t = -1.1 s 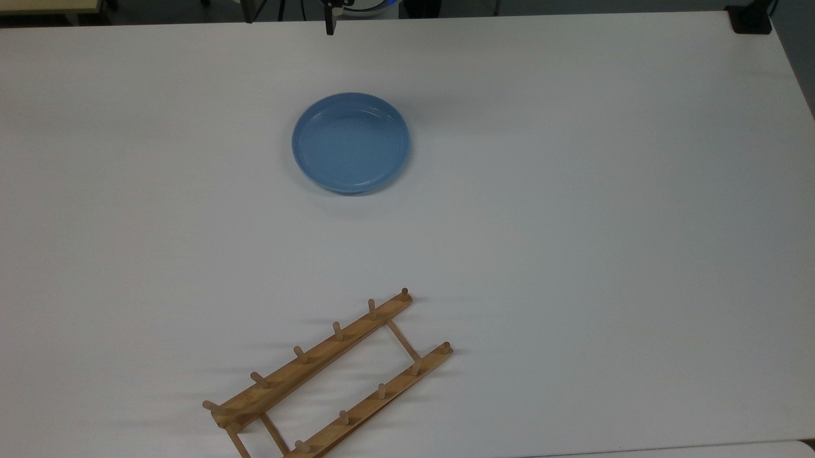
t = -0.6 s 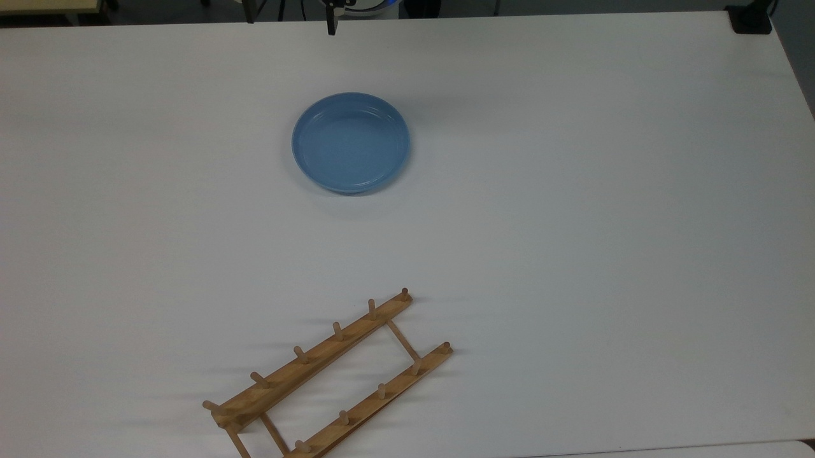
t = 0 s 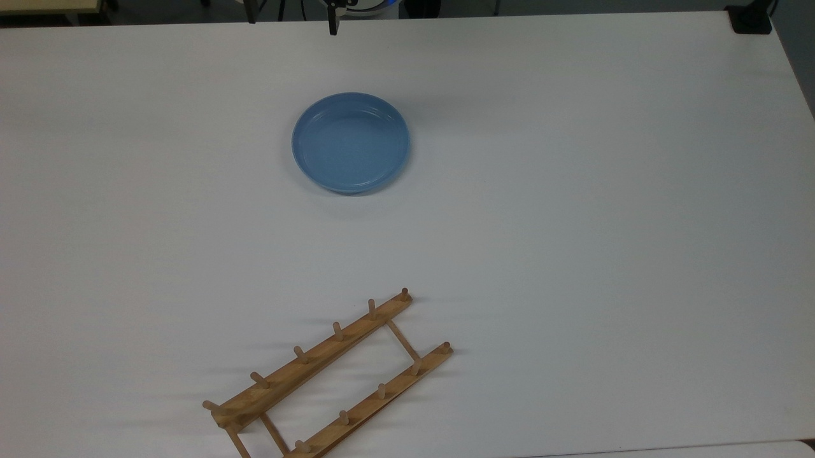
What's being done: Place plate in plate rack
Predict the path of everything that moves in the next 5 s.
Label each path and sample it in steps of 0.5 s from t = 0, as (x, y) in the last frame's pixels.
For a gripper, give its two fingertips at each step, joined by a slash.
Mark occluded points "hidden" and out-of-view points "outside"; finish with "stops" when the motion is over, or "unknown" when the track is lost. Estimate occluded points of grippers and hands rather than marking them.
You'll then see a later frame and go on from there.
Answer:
blue plate: (350, 142) (350, 142) (350, 142) (350, 142) (350, 142) (350, 142) (353, 144) (368, 154) (363, 160) (342, 171) (315, 210)
gripper: (258, 20)/(331, 30) (258, 21)/(332, 30) (254, 25)/(326, 19) (236, 64)/(298, 54) (251, 112)/(304, 101) (262, 137)/(311, 131) (279, 151)/(315, 149) (312, 155)/(318, 155) (306, 157)/(309, 157) (276, 159)/(279, 159) (224, 172)/(229, 172)

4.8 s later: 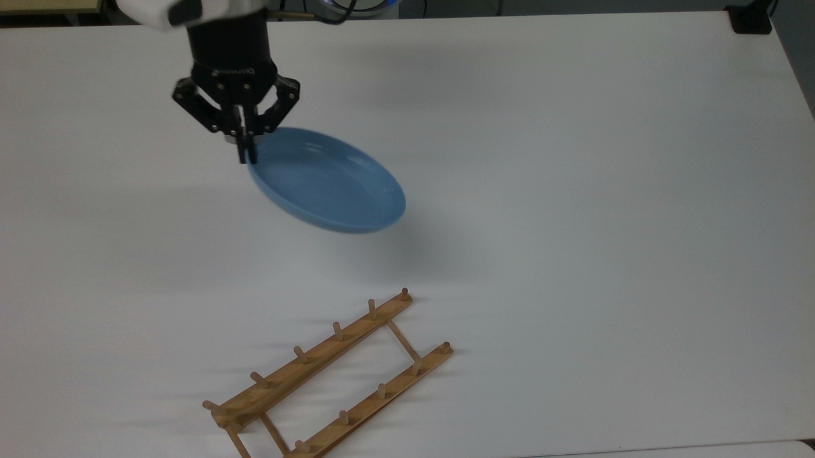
blue plate: (326, 179) (301, 248) (286, 298) (293, 322) (321, 348) (325, 361) (331, 365) stops
gripper: (245, 160)/(249, 160) (217, 209)/(222, 210) (204, 240)/(209, 242) (224, 257)/(229, 259) (256, 290)/(260, 292) (263, 308)/(267, 310) (257, 305)/(288, 319) (229, 265)/(304, 303) (229, 180)/(293, 224) (312, 13)/(375, 48) outside/(377, 9)

